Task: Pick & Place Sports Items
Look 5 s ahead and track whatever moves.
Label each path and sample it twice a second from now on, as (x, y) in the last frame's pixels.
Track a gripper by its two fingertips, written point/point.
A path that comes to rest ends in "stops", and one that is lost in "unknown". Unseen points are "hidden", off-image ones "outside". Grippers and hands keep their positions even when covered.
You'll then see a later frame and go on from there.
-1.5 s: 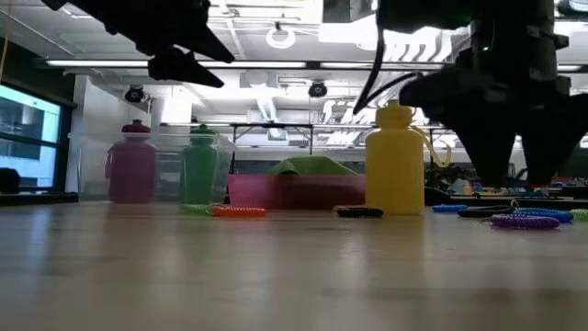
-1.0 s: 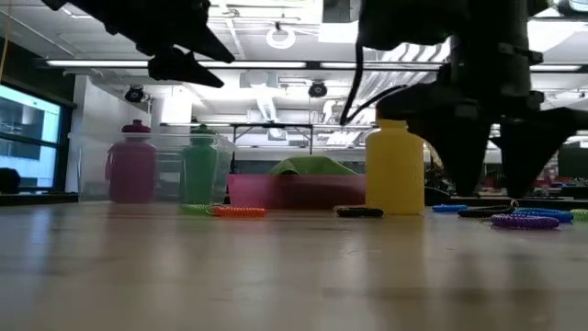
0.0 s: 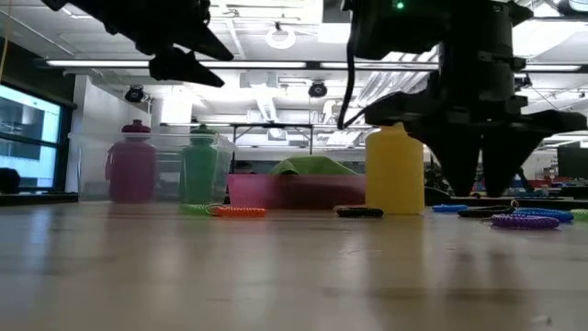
purple coiled wristband: (525, 222) (534, 222) (543, 223) (504, 195) (439, 119) hidden hidden hidden hidden hidden hidden
left gripper: (233, 59)/(224, 85) (233, 61)/(225, 86) (233, 63)/(225, 86) (234, 62)/(225, 85) (228, 43)/(220, 70) (240, 23)/(236, 49) (265, 7)/(266, 30) (281, 2)/(284, 15) (291, 0)/(293, 5) (294, 0)/(297, 1) (289, 0)/(291, 0)
right gripper: (462, 196)/(494, 197) (487, 212)/(514, 210) (513, 228)/(533, 223) (486, 192)/(495, 191) (427, 109)/(433, 110) outside outside outside outside outside outside

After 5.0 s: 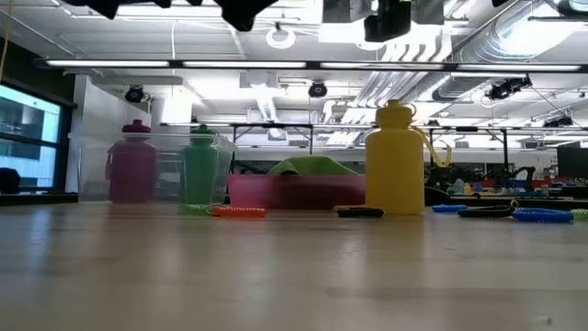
left gripper: (289, 0)/(291, 0) (289, 0)/(292, 4) (289, 0)/(292, 8) outside outside outside outside outside outside (147, 4)/(147, 8) outside

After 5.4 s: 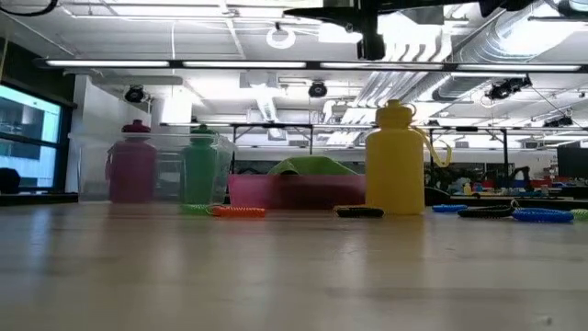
orange coiled wristband: (238, 211) (238, 211) (238, 211) (238, 211) (238, 211) (238, 211) (245, 210) (238, 211) (234, 177) (109, 122) (8, 78)
left gripper: outside outside (32, 97)/(36, 96) (140, 92)/(142, 90) (196, 152)/(200, 149) (228, 189)/(231, 186) (240, 215)/(243, 211) (240, 217)/(243, 213) (242, 172)/(245, 169) (112, 117)/(117, 116) (9, 74)/(15, 74)
right gripper: (288, 0)/(283, 12) (288, 0)/(283, 12) (288, 0)/(284, 6) (290, 0)/(286, 10) (356, 0)/(357, 15) (421, 0)/(425, 19) (423, 0)/(428, 16) (423, 0)/(428, 16) (420, 0)/(425, 20) (402, 14)/(409, 36) (386, 25)/(393, 47)

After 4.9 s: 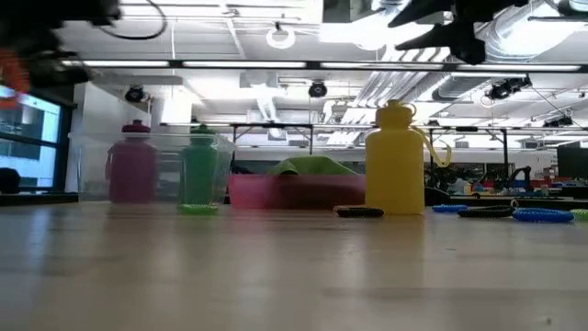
green coiled wristband: (198, 210) (198, 210) (198, 210) (198, 210) (198, 210) (198, 210) (198, 210) (198, 211) (192, 211) (196, 198) (200, 143)
left gripper: (9, 74)/(15, 74) outside outside outside (115, 131)/(132, 119) (146, 147)/(169, 138) (168, 190)/(194, 186) (175, 211)/(202, 209) (178, 211)/(188, 209) (188, 193)/(193, 191) (193, 137)/(197, 136)
right gripper: (388, 26)/(395, 48) (378, 20)/(387, 42) stops

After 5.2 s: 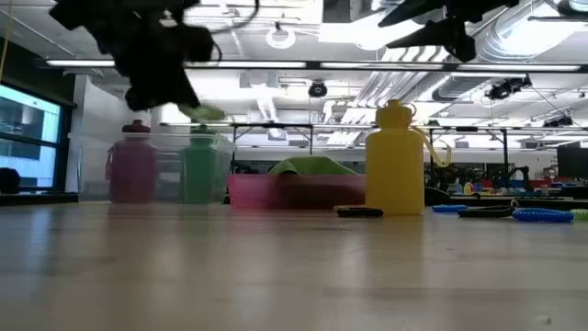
left gripper: (195, 108)/(198, 106) outside outside outside outside outside outside outside (109, 74)/(116, 71) (185, 103)/(192, 86) (204, 114)/(211, 99)
right gripper: (378, 25)/(386, 46) (355, 34)/(365, 54) (332, 43)/(345, 63) (308, 49)/(321, 69) (308, 49)/(321, 69) (311, 45)/(323, 64) (334, 25)/(343, 44) (387, 29)/(395, 46) (432, 56)/(438, 67) (444, 65)/(452, 78) (412, 78)/(423, 91)

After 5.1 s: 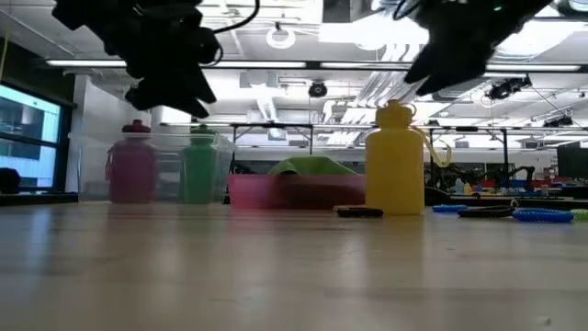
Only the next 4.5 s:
yellow water bottle: (395, 161) (395, 161) (395, 161) (375, 147) (325, 120) (267, 124) (246, 138) (249, 154) stops
left gripper: (208, 117)/(215, 101) (205, 114)/(211, 95) (205, 113)/(210, 94) (194, 103)/(200, 84) (167, 80)/(173, 61) (147, 59)/(149, 38) (140, 54)/(140, 32) (142, 59)/(143, 38) (151, 64)/(151, 46) (178, 83)/(178, 68)
right gripper: (405, 81)/(417, 94) (378, 111)/(409, 114) (376, 124)/(413, 124) (363, 107)/(398, 110) (323, 75)/(359, 86) (261, 83)/(298, 92) (235, 100)/(273, 106) (236, 115)/(271, 120) (247, 106)/(272, 118) (276, 76)/(294, 94)

